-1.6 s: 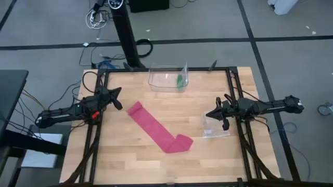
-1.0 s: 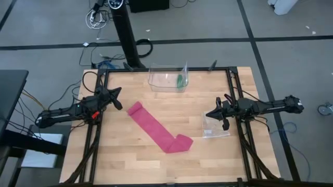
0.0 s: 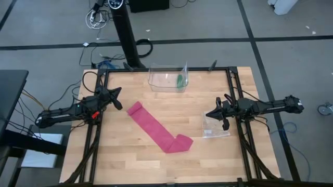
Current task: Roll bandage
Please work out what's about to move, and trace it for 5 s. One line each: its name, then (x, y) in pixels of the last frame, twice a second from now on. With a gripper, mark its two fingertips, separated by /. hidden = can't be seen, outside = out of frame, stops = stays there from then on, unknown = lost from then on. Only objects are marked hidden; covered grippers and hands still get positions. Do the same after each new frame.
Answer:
robot's left gripper: (122, 88)/(122, 88) (126, 91)/(126, 91) (131, 100)/(131, 101) (148, 107)/(148, 108) (162, 120)/(162, 122) (174, 129)/(173, 131) (180, 134)/(179, 136) (178, 135)/(178, 136) (178, 136)/(178, 138) (179, 139)/(179, 139) (184, 149)/(184, 149)

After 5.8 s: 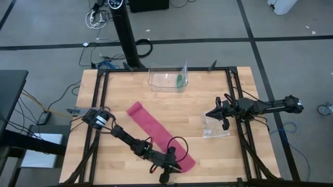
robot's left gripper: (181, 170)/(180, 173) (180, 163)/(180, 167) (167, 150)/(167, 151) (154, 138)/(154, 138) (143, 129)/(143, 129) (136, 123)/(136, 123) (128, 120)/(128, 120) (130, 120)/(130, 120) (129, 115)/(129, 115) stops
robot's right gripper: (206, 115)/(206, 115) (206, 115)/(206, 115) (206, 115)/(206, 115) (206, 114)/(206, 114) (207, 111)/(207, 111) (206, 109)/(206, 109) (198, 103)/(198, 102) (191, 105)/(192, 101) stops

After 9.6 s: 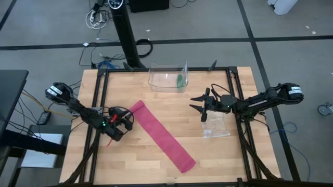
pink bandage: (162, 136) (162, 136) (162, 135) (161, 133) (161, 132) (161, 130) (160, 125) stops
robot's left gripper: (129, 111)/(133, 113) (129, 109)/(132, 111) (128, 107)/(131, 108) (132, 109)/(135, 111) (131, 105)/(134, 107) (134, 103)/(135, 103) (136, 98)/(137, 98) (138, 99)/(138, 99) stops
robot's right gripper: (189, 105)/(190, 99) (189, 105)/(190, 99) (189, 105)/(190, 99) (189, 106)/(190, 100) (189, 106)/(190, 100) (189, 107)/(190, 101) (187, 127)/(186, 123) (188, 154)/(186, 149) (187, 161)/(185, 157) (186, 161)/(184, 157) (184, 156)/(184, 156)

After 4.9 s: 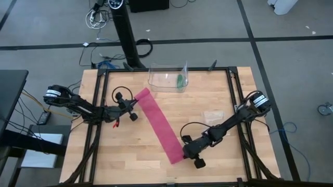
pink bandage: (161, 126) (161, 121) (160, 116) (165, 105) (170, 98) (173, 97) (174, 101) (169, 133) (162, 127) (159, 119) (158, 114)
robot's left gripper: (138, 100)/(138, 100) (142, 101)/(143, 102) (148, 108)/(148, 109) (152, 117)/(152, 117) (161, 128)/(161, 129) (168, 141)/(168, 141) (171, 148)/(171, 149) (170, 143)/(170, 144) (157, 130)/(157, 130) (149, 118)/(149, 118) (147, 112)/(148, 113)
robot's right gripper: (185, 158)/(184, 158) (180, 142)/(180, 142) (177, 115)/(177, 115) (176, 84)/(176, 84) (177, 65)/(177, 65) (175, 48)/(175, 48) (170, 53)/(170, 51) (172, 63)/(175, 55) (181, 96)/(181, 90) (181, 117)/(180, 110) (167, 127)/(166, 118)

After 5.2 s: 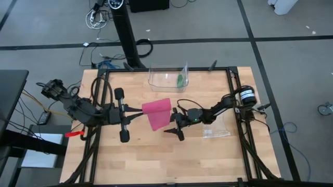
pink bandage: (157, 113) (158, 117) (159, 122) (159, 122) (159, 118) (161, 114) (162, 112) (164, 121) (163, 133) (159, 126) (156, 123)
robot's left gripper: (146, 110)/(146, 111) (144, 102)/(144, 103) (139, 101)/(139, 102) (142, 108)/(142, 108) (147, 115)/(147, 115) (156, 131)/(156, 132) (158, 142)/(158, 142) (158, 142)/(158, 143) (157, 143)/(157, 144) (148, 132)/(148, 133) (143, 122)/(143, 122)
robot's right gripper: (164, 131)/(162, 123) (162, 138)/(162, 137) (171, 153)/(171, 153) (166, 145)/(166, 145) (160, 126)/(160, 126) (154, 97)/(154, 97) (154, 89)/(155, 86) (154, 93)/(156, 84) (163, 96)/(164, 85) (176, 120)/(175, 109) (169, 129)/(168, 119)

